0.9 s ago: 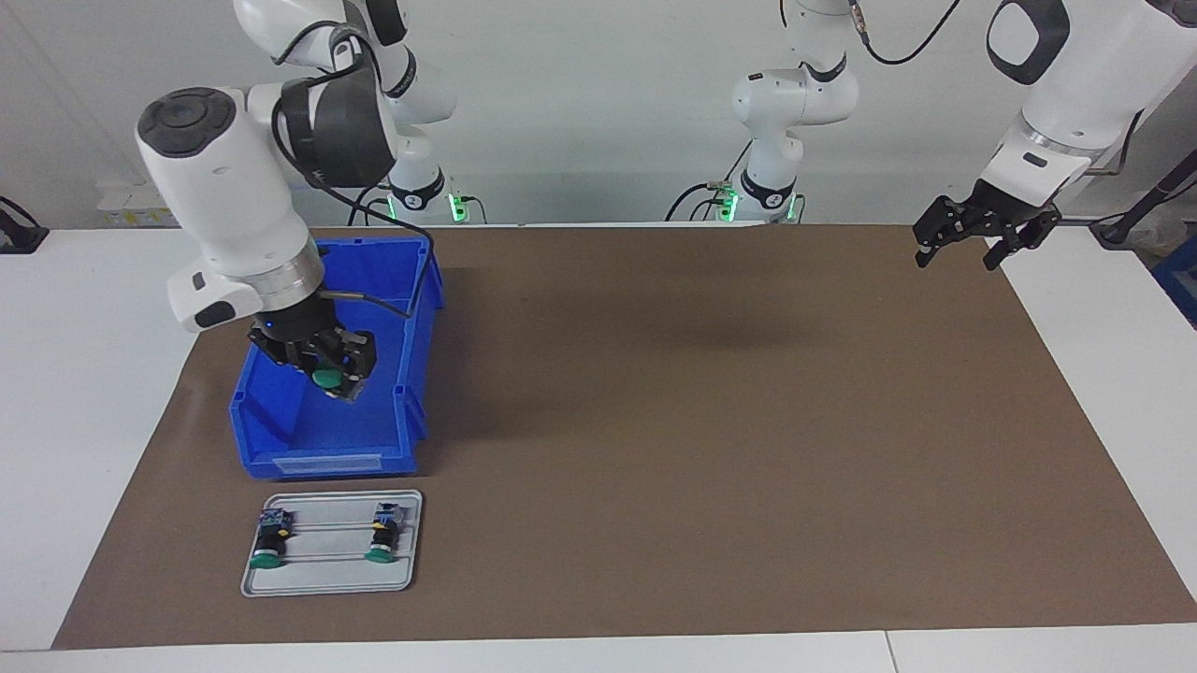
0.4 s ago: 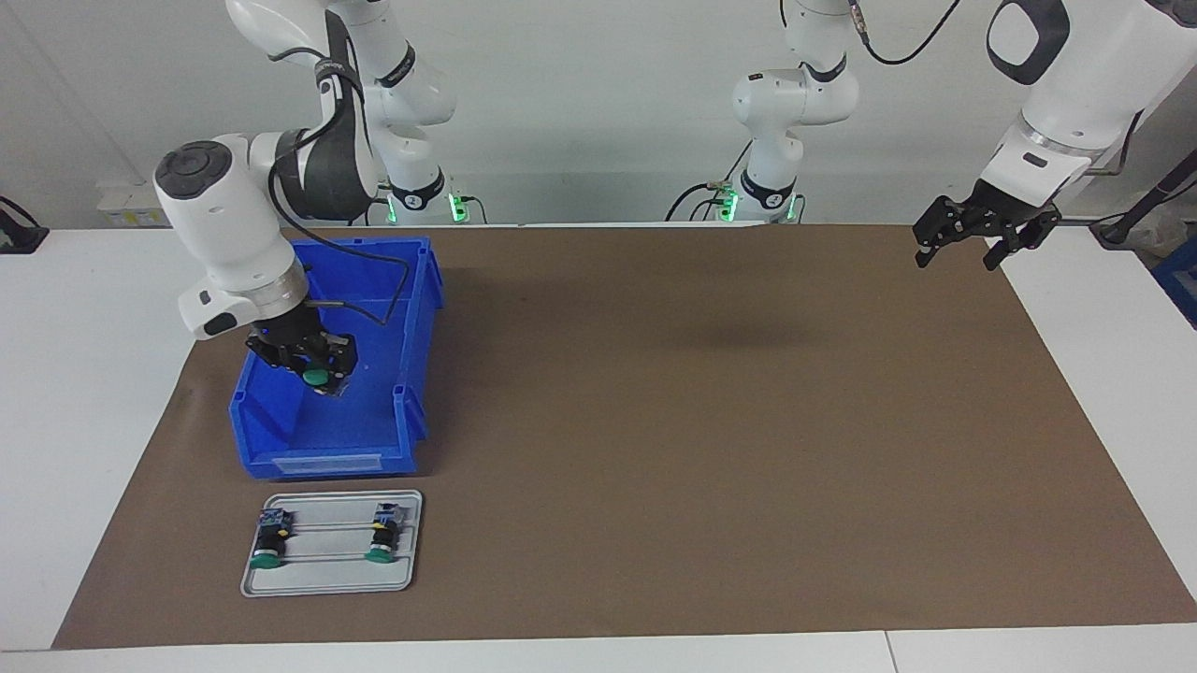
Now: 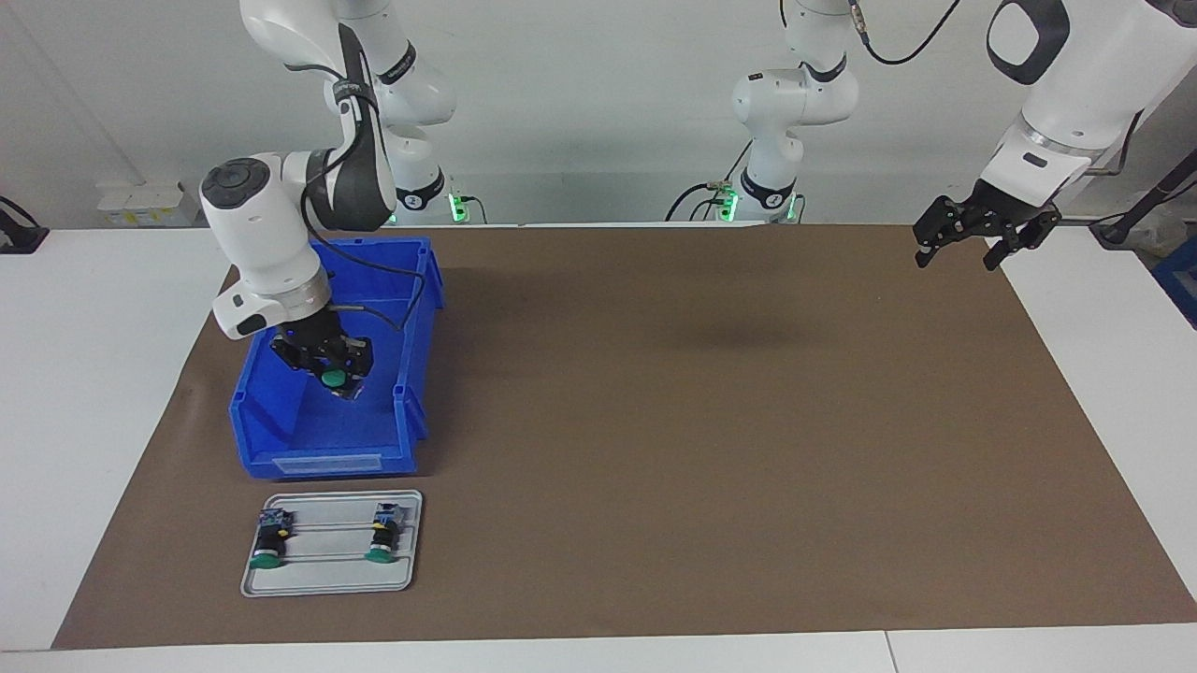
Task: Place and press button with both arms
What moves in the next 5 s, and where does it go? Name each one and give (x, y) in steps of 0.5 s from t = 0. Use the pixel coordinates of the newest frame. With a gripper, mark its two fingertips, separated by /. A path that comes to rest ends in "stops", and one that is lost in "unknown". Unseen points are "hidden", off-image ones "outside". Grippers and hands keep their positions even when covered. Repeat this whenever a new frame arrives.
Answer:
green push button: (339, 381) (340, 394) (333, 400) (339, 404) stops
robot's right gripper: (329, 384)/(352, 386) (330, 397)/(352, 399) (322, 403)/(344, 406) (331, 409)/(352, 411) (332, 410)/(353, 412) (329, 407)/(364, 411) (322, 405)/(365, 410) (308, 387)/(358, 392) (277, 321)/(335, 326) (277, 264)/(344, 265) (279, 265)/(346, 261)

